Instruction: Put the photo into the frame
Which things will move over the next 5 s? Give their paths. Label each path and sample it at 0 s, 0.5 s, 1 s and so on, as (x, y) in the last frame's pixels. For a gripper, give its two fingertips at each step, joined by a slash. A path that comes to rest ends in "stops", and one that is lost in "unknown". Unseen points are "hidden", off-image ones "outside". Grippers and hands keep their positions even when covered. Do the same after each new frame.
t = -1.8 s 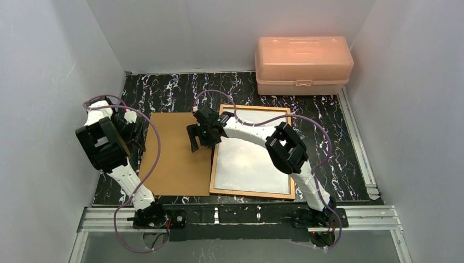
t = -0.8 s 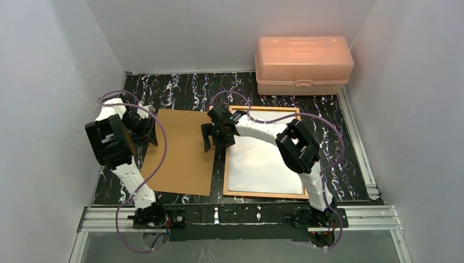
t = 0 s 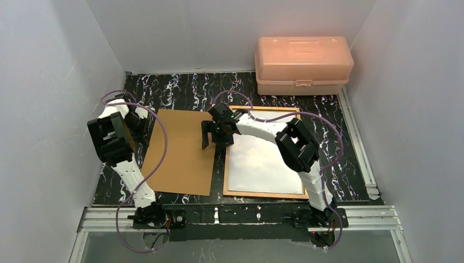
brown backing board: (181, 151) (182, 150) (190, 149) (200, 149) (207, 152) (210, 153) (210, 153) (210, 153) (210, 153) (209, 152) (208, 149)
robot's left gripper: (148, 145)/(149, 145) (151, 145)/(152, 145) (156, 146)/(156, 146) (170, 147)/(170, 148) (175, 149)/(176, 149) stops
robot's right gripper: (203, 148)/(220, 148) (201, 143)/(216, 146) (203, 133)/(218, 137) (221, 137)/(235, 142) (226, 140)/(239, 145) (232, 144)/(245, 148) (231, 146)/(242, 149) (231, 147)/(243, 150) (234, 150)/(246, 153) (232, 149)/(242, 153) (229, 140)/(235, 144)

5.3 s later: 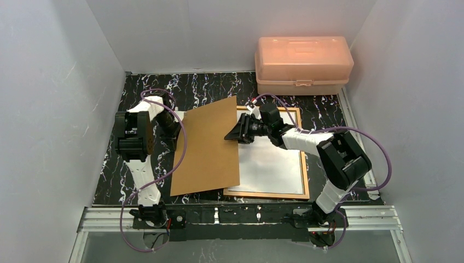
brown backing board: (207, 146) (206, 132) (193, 91) (189, 91) (191, 91) (194, 90) (200, 108) (202, 118) (203, 123) (201, 121) (212, 101)
robot's left gripper: (175, 150)/(176, 150) (168, 116)/(181, 122) (165, 113)/(178, 137) (173, 123)/(178, 143) (173, 112)/(173, 113) (174, 106)/(175, 107) (178, 119)/(178, 120) (179, 127)/(180, 129) (180, 127)/(180, 128) (177, 114)/(181, 130) (152, 74)/(176, 100)
robot's right gripper: (224, 138)/(228, 140) (224, 126)/(224, 126) (215, 91)/(215, 91) (214, 89)/(214, 89) (217, 93)/(217, 93) (215, 93)/(222, 98) (248, 116)/(258, 98) (248, 125)/(251, 103) (238, 132)/(238, 115) (231, 124)/(231, 124) (234, 115)/(234, 115)

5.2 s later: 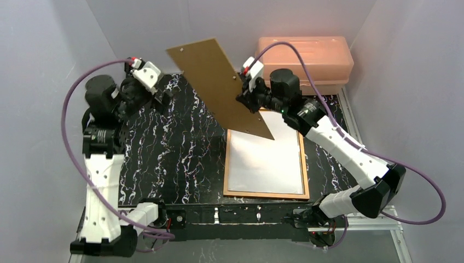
brown backing board: (220, 89) (270, 98) (266, 127) (264, 135) (263, 137) (262, 139) (262, 140) (260, 141) (258, 141) (247, 143) (236, 144)
wooden picture frame: (265, 152) (265, 152) (265, 152) (265, 152) (265, 152) (265, 152) (265, 152) (263, 152) (261, 152) (249, 151) (237, 150)
robot's left gripper: (152, 69)/(176, 89) (177, 109)/(192, 117) (187, 122)/(199, 130) (187, 123)/(199, 130) (187, 123)/(198, 131) (187, 123)/(198, 131) (187, 124)/(198, 131) (186, 124)/(198, 131) (185, 125)/(197, 132) (174, 124)/(189, 128) (174, 131)/(189, 134)
robot's right gripper: (237, 97)/(237, 97) (282, 94)/(282, 94) (279, 121)/(279, 121) (277, 127)/(277, 127) (276, 128)/(276, 128) (276, 132)/(276, 132) (276, 133)/(276, 133) (275, 134)/(275, 134) (271, 134)/(271, 134) (248, 136)/(248, 136) (240, 136)/(246, 138)

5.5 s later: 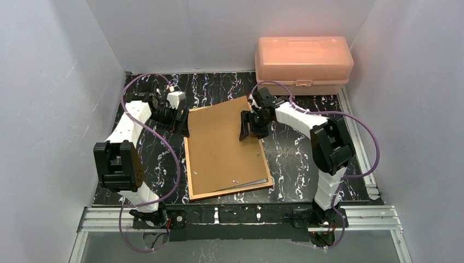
robot's left gripper: (174, 132)/(189, 136) (172, 131)/(187, 135) (172, 133)/(185, 136) (180, 147)/(186, 147) (184, 155)/(188, 155) (188, 154)/(188, 154) (190, 136)/(190, 136) (185, 151)/(190, 151) (190, 155)/(192, 155) stops
robot's right gripper: (240, 139)/(252, 140) (242, 140)/(259, 140) (239, 132)/(252, 132) (216, 137)/(217, 137) (222, 146)/(222, 146) (257, 147)/(267, 146) (258, 154)/(267, 154) (211, 155)/(219, 152) (201, 164)/(207, 161) (197, 167)/(203, 165) (194, 171)/(199, 169)

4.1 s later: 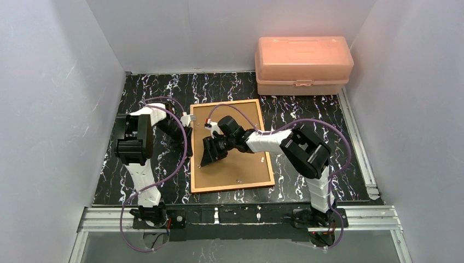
robot's right gripper: (201, 165)/(207, 162) (197, 167)/(203, 165) (194, 171)/(199, 169) (195, 170)/(200, 167) (196, 167)/(201, 165) (194, 170)/(199, 168) (192, 171)/(197, 168) (196, 170)/(201, 167) (198, 170)/(203, 167) (194, 169)/(199, 166) (194, 169)/(198, 166)

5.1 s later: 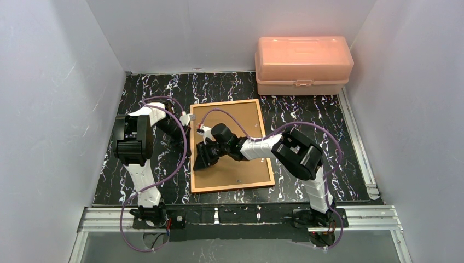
robot's left gripper: (191, 154)/(191, 154) (191, 154)/(191, 154) (190, 151)/(191, 151) (186, 128)/(191, 127) (192, 131)/(192, 130) (192, 131)/(193, 130) (192, 131)/(193, 130) (192, 131)/(193, 130) (192, 131)/(192, 130) (187, 136)/(188, 136) (188, 150)/(189, 150)
robot's right gripper: (193, 169)/(198, 166) (191, 168)/(196, 166) (194, 161)/(200, 157) (199, 119)/(207, 117) (197, 120)/(204, 119) (193, 122)/(200, 122) (192, 122)/(199, 122) (189, 123)/(195, 123) (189, 123)/(195, 123) (195, 117)/(205, 117) (251, 111)/(268, 113)

